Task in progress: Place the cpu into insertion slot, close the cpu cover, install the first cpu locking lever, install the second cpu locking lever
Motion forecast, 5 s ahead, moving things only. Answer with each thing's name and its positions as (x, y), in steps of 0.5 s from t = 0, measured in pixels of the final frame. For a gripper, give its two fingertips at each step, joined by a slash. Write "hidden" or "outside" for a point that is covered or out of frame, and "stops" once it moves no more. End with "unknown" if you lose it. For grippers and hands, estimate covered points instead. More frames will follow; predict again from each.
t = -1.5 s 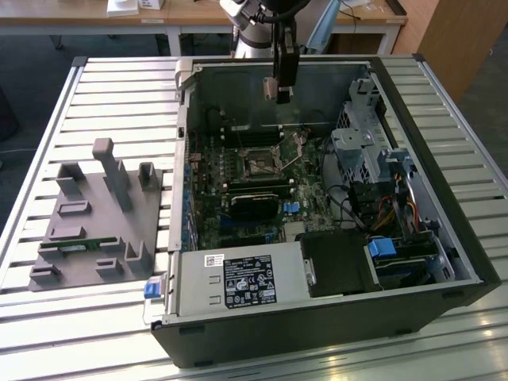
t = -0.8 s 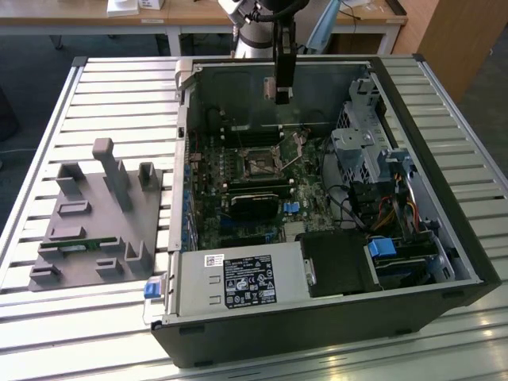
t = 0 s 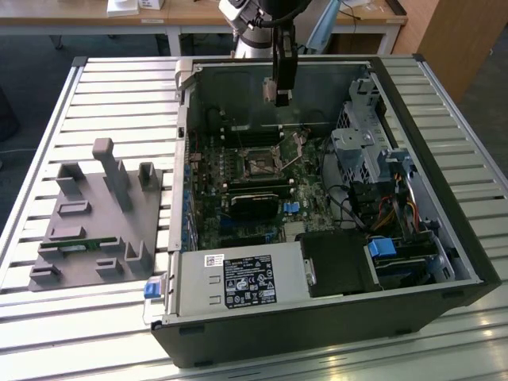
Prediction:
square CPU chip: (277, 90) (277, 93) (277, 95) (276, 97) (276, 100) (276, 101) (276, 103) (275, 104) stops
gripper: (290, 138)/(288, 121) (290, 140)/(287, 123) (289, 143)/(287, 125) (289, 144)/(287, 127) (289, 145)/(286, 128) (289, 146)/(286, 129) (288, 148)/(286, 131) (288, 149)/(286, 132) stops

